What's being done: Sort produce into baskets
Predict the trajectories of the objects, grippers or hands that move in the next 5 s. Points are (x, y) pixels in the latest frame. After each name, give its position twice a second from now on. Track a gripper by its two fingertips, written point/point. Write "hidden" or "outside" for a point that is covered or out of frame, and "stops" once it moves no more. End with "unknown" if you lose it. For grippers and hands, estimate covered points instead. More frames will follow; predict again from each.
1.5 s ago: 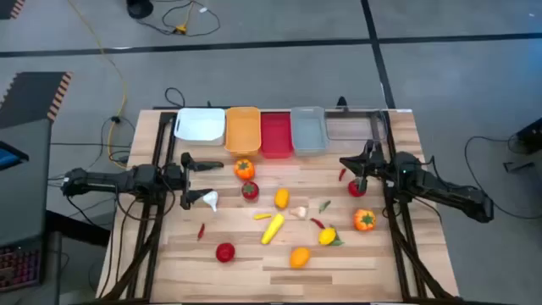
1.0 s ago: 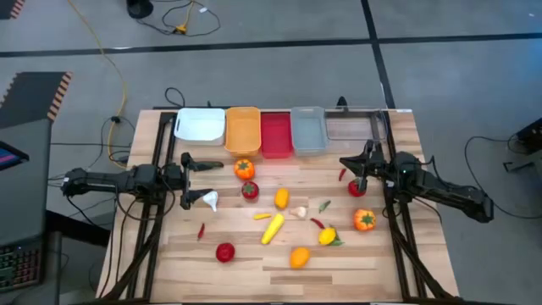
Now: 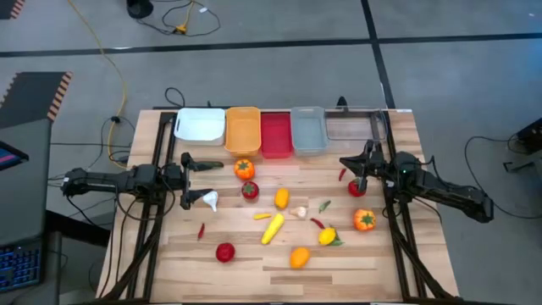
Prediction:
robot's right gripper: (340, 161)/(340, 160) (340, 160)/(340, 158) (341, 159)/(341, 156) (340, 162)/(343, 150) (350, 156)/(353, 142) (350, 161)/(357, 149) (353, 176)/(365, 167) (354, 189)/(368, 179) (353, 195)/(366, 185) stops

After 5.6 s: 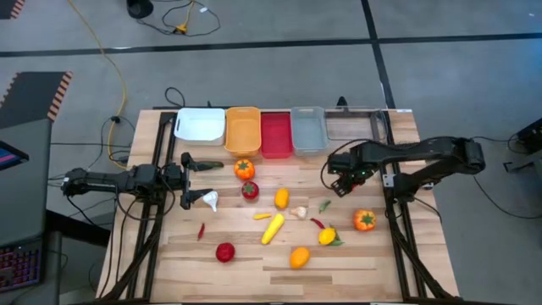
red tomato: (353, 180) hidden (342, 117) (338, 125) (338, 126) (338, 130) (336, 131) hidden (334, 130) stops
robot's right gripper: (346, 187)/(357, 179) (347, 145)/(360, 140) (337, 125)/(350, 121) (336, 131)/(349, 127) (335, 133)/(348, 129) (334, 134)/(350, 128) (337, 138)/(353, 128) (326, 157)/(339, 144) (324, 179)/(335, 164) (335, 207)/(344, 189) (354, 218)/(371, 204)

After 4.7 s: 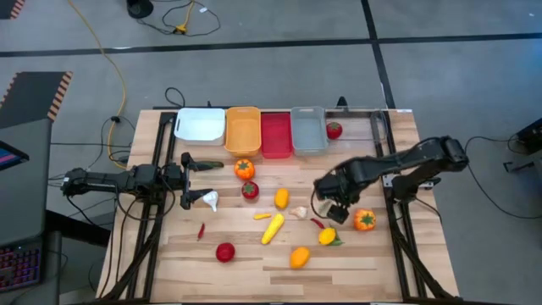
orange bell pepper: (364, 219) hidden (364, 219) (364, 219) (365, 218) (361, 217) (355, 215) hidden hidden hidden (355, 121)
robot's right gripper: (342, 214)/(353, 196) (357, 222)/(378, 212) (359, 221)/(381, 220) (357, 219)/(378, 219) (354, 220)/(374, 220) (355, 220)/(373, 221) (339, 210)/(356, 210) (329, 175)/(346, 171) (342, 128)/(358, 121) (347, 116)/(363, 111) (349, 124)/(364, 120)

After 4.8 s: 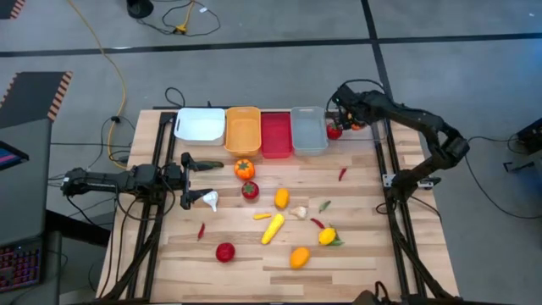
orange bell pepper: (355, 120) (356, 123) (357, 126) (358, 127) (356, 128) hidden (352, 134) stops
red tomato: (250, 191) (250, 191) (250, 191) (250, 191) (250, 191) (250, 191) (250, 191) (251, 191) (255, 192) (262, 193) (270, 195)
robot's left gripper: (213, 169)/(213, 190) (213, 169)/(213, 190) (213, 169)/(213, 189) (209, 162)/(209, 182) (221, 157)/(223, 178) (247, 177)/(246, 197) (254, 183)/(253, 201) (252, 182)/(252, 200) (253, 185)/(253, 200) (270, 189)/(269, 205) (279, 194)/(276, 210)
robot's right gripper: (350, 124)/(365, 120) (348, 124)/(364, 120) (345, 126)/(364, 121) (340, 128)/(358, 121) (320, 124)/(337, 113) (307, 166)/(319, 149) (299, 191)/(309, 172) (293, 200)/(302, 181) (285, 206)/(292, 186) (279, 208)/(283, 187) (279, 211)/(282, 189)

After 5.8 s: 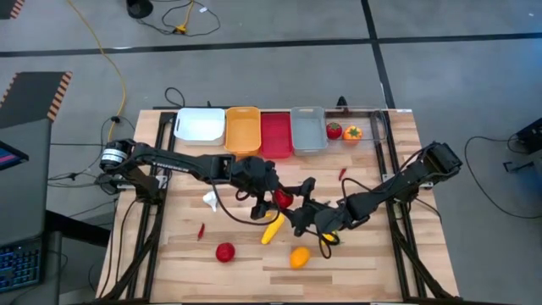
red tomato: (283, 197) (282, 196) (282, 195) (282, 193) (289, 176) (331, 135) (342, 127) stops
robot's left gripper: (285, 191)/(283, 208) (285, 187)/(284, 206) (282, 187)/(282, 206) (281, 185)/(281, 203) (265, 178)/(264, 196) (263, 174)/(262, 192) (264, 173)/(263, 191) (263, 171)/(262, 189) (255, 168)/(255, 186) (241, 172)/(241, 190) (241, 172)/(241, 191)
robot's right gripper: (278, 207)/(282, 188) (278, 206)/(281, 189) (278, 205)/(282, 188) (278, 203)/(283, 186) (284, 182)/(292, 166) (325, 136)/(337, 124) (343, 129)/(354, 119) (344, 129)/(355, 119) (344, 130)/(356, 118) (343, 131)/(357, 118) (340, 127)/(353, 113)

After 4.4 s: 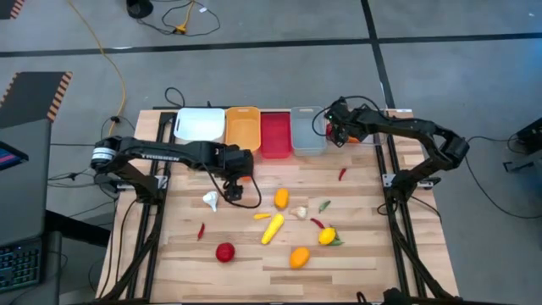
dark red apple: (225, 252) (225, 252) (225, 252) (225, 252) (225, 252) (225, 252) hidden hidden hidden hidden (253, 167)
robot's left gripper: (241, 170)/(242, 188) (242, 173)/(242, 192) (236, 191)/(232, 210) (227, 221)/(223, 242) (223, 237)/(222, 257) (225, 241)/(225, 261) (228, 241)/(228, 261) (232, 241)/(231, 257) (255, 213)/(251, 229) (249, 166)/(250, 182) (252, 160)/(256, 176)
robot's right gripper: (343, 131)/(357, 118) (341, 129)/(355, 116) (330, 127)/(343, 113) (308, 154)/(321, 138) (297, 185)/(307, 166) (294, 200)/(302, 179) (293, 200)/(301, 180) (292, 201)/(300, 181) (290, 201)/(298, 180) (285, 189)/(291, 170) (263, 175)/(267, 162)

